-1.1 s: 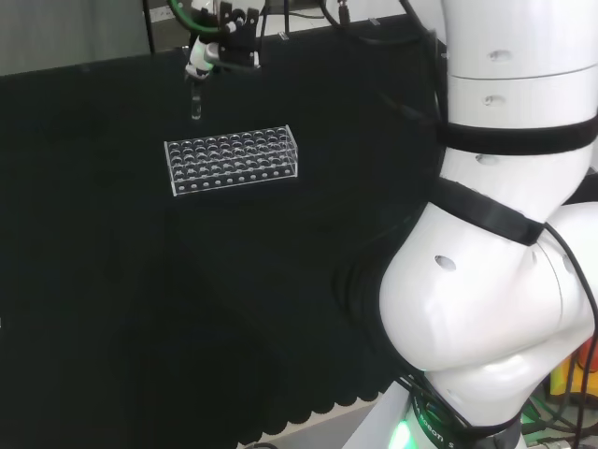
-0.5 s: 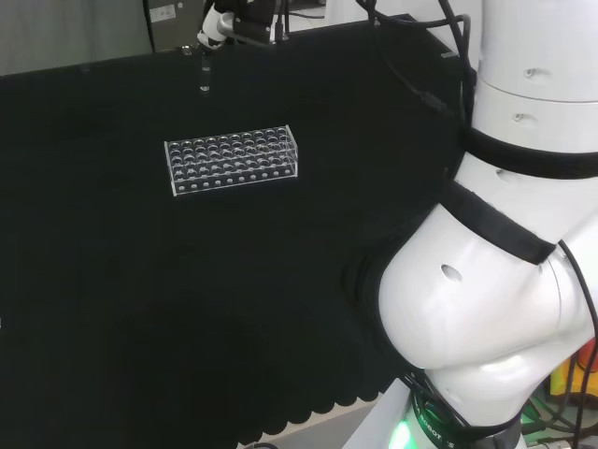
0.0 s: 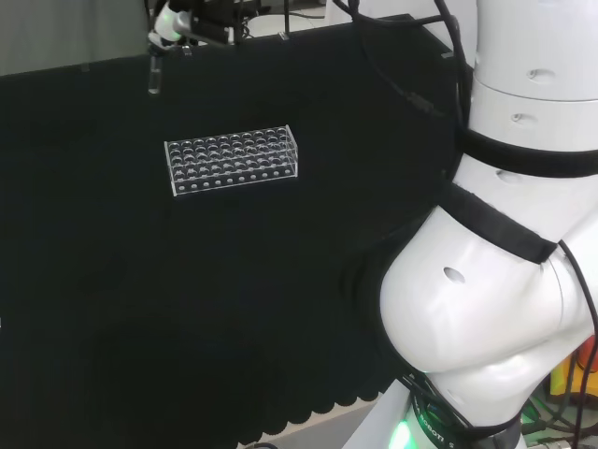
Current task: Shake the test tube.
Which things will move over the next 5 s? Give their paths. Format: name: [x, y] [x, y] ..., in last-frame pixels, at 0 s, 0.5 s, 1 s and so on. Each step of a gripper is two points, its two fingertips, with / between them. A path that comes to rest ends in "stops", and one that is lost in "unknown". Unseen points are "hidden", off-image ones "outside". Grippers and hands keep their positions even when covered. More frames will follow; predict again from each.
clear test tube: [155, 72] [173, 69] [279, 61] [343, 56] [312, 57] [254, 63] [230, 70] [255, 72] [325, 68] [313, 67] [245, 75]
robot gripper: [151, 50]/[163, 49] [168, 46]/[179, 45] [274, 39]/[285, 38] [338, 34]/[349, 33] [306, 35]/[317, 34] [248, 39]/[259, 38] [224, 45]/[235, 44] [250, 48]/[261, 47] [319, 45]/[330, 44] [307, 45]/[318, 44] [240, 52]/[251, 51]

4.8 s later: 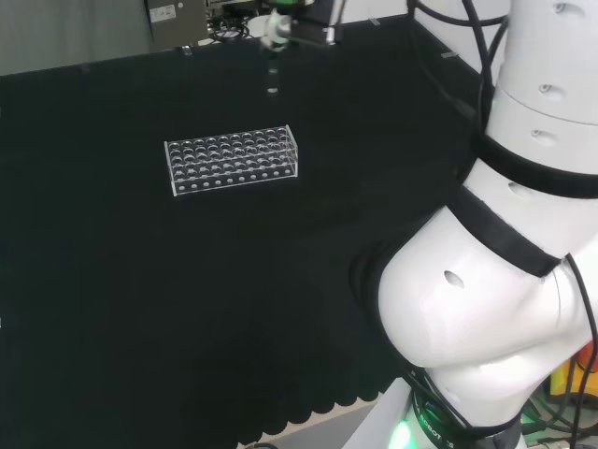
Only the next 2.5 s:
clear test tube: [273, 72] [204, 79] [214, 81] [282, 77] [288, 73] [292, 71]
robot gripper: [267, 50]/[278, 49] [198, 56]/[210, 55] [207, 58]/[219, 57] [275, 53]/[286, 52] [281, 50]/[292, 49] [284, 49]/[295, 48]

